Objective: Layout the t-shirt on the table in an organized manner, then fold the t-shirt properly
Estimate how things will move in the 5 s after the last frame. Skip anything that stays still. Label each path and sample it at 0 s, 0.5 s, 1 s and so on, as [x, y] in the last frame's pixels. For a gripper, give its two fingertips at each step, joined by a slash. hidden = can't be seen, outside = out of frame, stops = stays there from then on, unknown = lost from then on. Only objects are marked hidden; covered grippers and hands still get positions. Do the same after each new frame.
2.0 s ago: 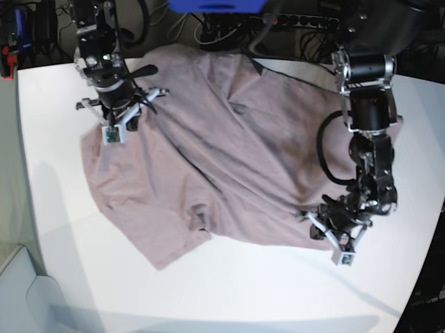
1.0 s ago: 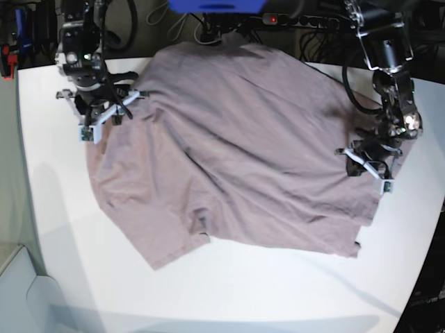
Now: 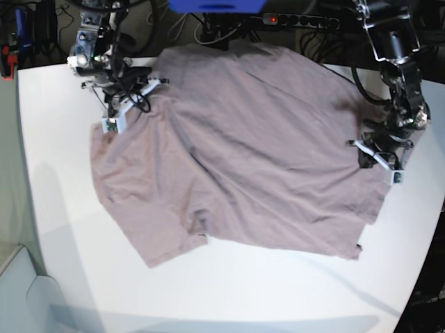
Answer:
mauve t-shirt: [238, 151] [247, 158] [268, 155] stops
robot's left gripper: [360, 161]/[360, 161] [352, 147]/[352, 147] [348, 141]/[347, 141] [347, 140]/[347, 140] [347, 141]/[347, 141] [353, 139]/[353, 139] [353, 139]/[353, 139] [352, 139]/[352, 139] [352, 139]/[352, 139] [352, 139]/[352, 139] [352, 143]/[352, 143]
robot's right gripper: [143, 104]/[141, 104] [148, 193]/[146, 193] [231, 128]/[227, 137] [204, 135]/[196, 144] [185, 129]/[178, 138] [211, 127]/[196, 145] [229, 132]/[214, 150] [233, 129]/[219, 147] [230, 131]/[217, 147] [217, 133]/[209, 143] [212, 135]/[207, 142]

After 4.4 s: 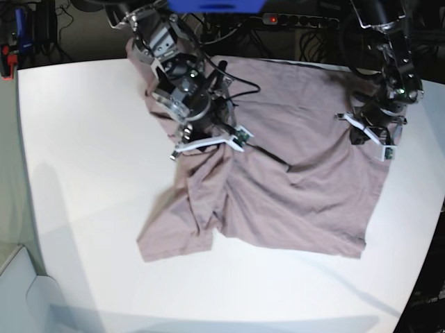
mauve t-shirt: [268, 154] [268, 154] [268, 154] [268, 153] [264, 154] [254, 157] [245, 160] [241, 159] [236, 158] stops
robot's left gripper: [352, 139]/[352, 139] [352, 142]/[352, 142] [353, 144]/[353, 144] [353, 145]/[353, 145] [354, 145]/[354, 145] [356, 143]/[356, 143] [353, 142]/[353, 142] [348, 182]/[348, 182] [343, 183]/[343, 183] [381, 172]/[380, 172] [386, 171]/[386, 171]
robot's right gripper: [221, 131]/[212, 143] [212, 135]/[207, 142] [211, 139]/[198, 156] [206, 136]/[194, 153] [190, 150]/[189, 151] [111, 197]/[110, 198] [69, 179]/[68, 180] [75, 137]/[74, 138] [83, 130]/[82, 131] [69, 137]/[68, 138] [73, 107]/[59, 118]

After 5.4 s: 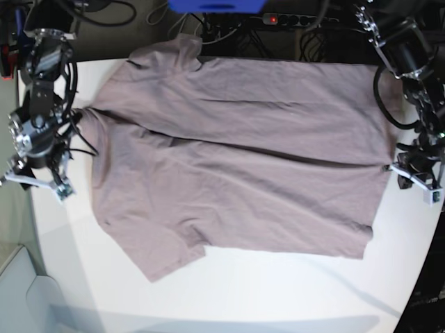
mauve t-shirt: [234, 157] [234, 157] [235, 156] [248, 148] [276, 132] [270, 137] [246, 147] [230, 152] [230, 152] [228, 154] [226, 154]
robot's left gripper: [400, 185]/[400, 185] [367, 178]/[366, 178] [378, 171]/[378, 171] [364, 175]/[364, 175] [343, 172]/[343, 172] [358, 169]/[357, 169] [371, 182]/[371, 182] [385, 203]/[385, 203] [350, 172]/[350, 172] [365, 175]/[365, 175] [393, 206]/[393, 206]
robot's right gripper: [52, 169]/[36, 178] [137, 184]/[124, 196] [218, 170]/[208, 185] [245, 123]/[237, 139] [239, 144]/[229, 162] [216, 141]/[206, 156] [170, 198]/[169, 199] [140, 231]/[139, 232] [126, 227]/[115, 237] [117, 159]/[105, 171] [126, 120]/[114, 132]

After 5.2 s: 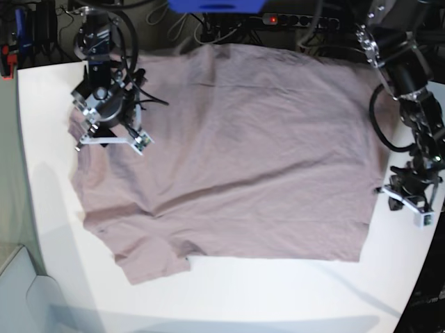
mauve t-shirt: [226, 154] [232, 165] [232, 169] [232, 171] [227, 164] [220, 167] [212, 171] [206, 173] [204, 173] [207, 173] [211, 172]
robot's left gripper: [391, 209]/[391, 209] [360, 170]/[360, 170] [358, 175]/[358, 175] [366, 196]/[366, 196] [370, 217]/[370, 217] [353, 211]/[353, 211] [366, 192]/[366, 192] [369, 191]/[369, 191] [348, 190]/[348, 190] [368, 180]/[368, 180] [373, 183]/[373, 183]
robot's right gripper: [127, 122]/[115, 134] [158, 165]/[152, 171] [131, 170]/[123, 176] [130, 118]/[123, 125] [103, 113]/[96, 120] [139, 185]/[132, 192] [151, 202]/[145, 207] [106, 226]/[100, 231] [118, 181]/[111, 188] [103, 151]/[96, 157] [126, 118]/[118, 124]

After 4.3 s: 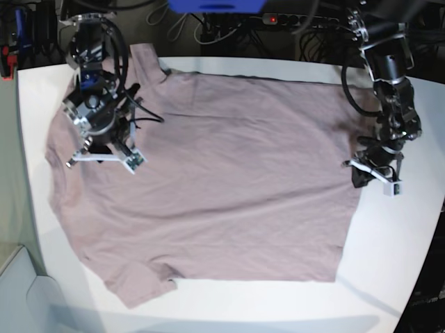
mauve t-shirt: [206, 173] [210, 173] [213, 172] stops
robot's left gripper: [356, 181]/[356, 181] [370, 183]/[370, 183] [397, 176]/[397, 176] [408, 137]/[408, 137] [417, 108]/[393, 106] [402, 96]/[375, 96] [387, 98]/[383, 98] stops
robot's right gripper: [120, 151]/[112, 158] [122, 126]/[114, 132] [120, 129]/[112, 134] [80, 108]/[72, 111] [80, 91]/[72, 95] [82, 77]/[74, 80] [78, 72]/[70, 76] [98, 60]/[77, 69] [92, 61]/[69, 66] [99, 70]/[76, 77] [106, 61]/[83, 68]

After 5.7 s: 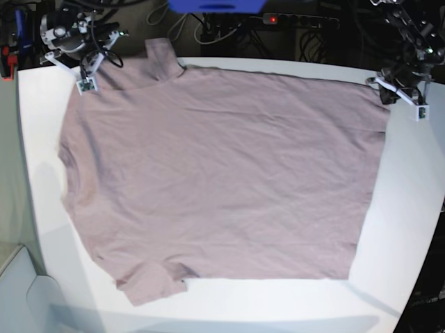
mauve t-shirt: [216, 171] [216, 170] [216, 171] [214, 188] [213, 195] [213, 200] [213, 202] stops
robot's left gripper: [384, 100]/[383, 101] [384, 100]/[383, 100] [393, 115]/[391, 115] [394, 121]/[393, 121] [398, 156]/[397, 156] [401, 181]/[399, 181] [402, 186]/[401, 187] [402, 191]/[401, 191] [398, 186]/[396, 187] [413, 182]/[381, 189] [399, 160]/[369, 168]
robot's right gripper: [104, 58]/[96, 60] [99, 74]/[98, 75] [94, 88]/[93, 88] [63, 129]/[62, 129] [66, 146]/[65, 147] [84, 162]/[83, 162] [80, 171]/[79, 171] [87, 175]/[86, 175] [92, 177]/[91, 177] [97, 164]/[79, 170] [87, 140]/[69, 146]

